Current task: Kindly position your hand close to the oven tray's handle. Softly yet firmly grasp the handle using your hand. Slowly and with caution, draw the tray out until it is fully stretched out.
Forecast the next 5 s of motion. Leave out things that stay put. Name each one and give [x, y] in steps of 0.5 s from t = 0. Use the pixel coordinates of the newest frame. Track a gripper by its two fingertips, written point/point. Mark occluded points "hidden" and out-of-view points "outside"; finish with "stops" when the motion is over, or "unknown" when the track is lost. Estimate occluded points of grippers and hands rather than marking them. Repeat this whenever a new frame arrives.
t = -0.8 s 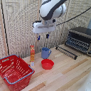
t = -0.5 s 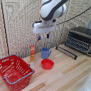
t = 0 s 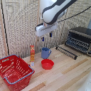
gripper: [51, 37]/[45, 40] [54, 36]/[48, 41] [58, 35]/[53, 41] [64, 37]/[60, 43] [69, 36]/[65, 42] [72, 36]/[68, 41] [74, 37]/[69, 42] [76, 37]/[71, 42] [78, 38]/[73, 43] [79, 40]/[74, 45] [78, 42]/[74, 45]

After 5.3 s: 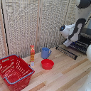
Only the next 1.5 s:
dark metal oven tray: [84, 41] [84, 41] [82, 42] [79, 43]
gripper: [78, 41]/[76, 43] [77, 42]/[77, 42] [74, 42]/[74, 43] [72, 44]/[72, 44]

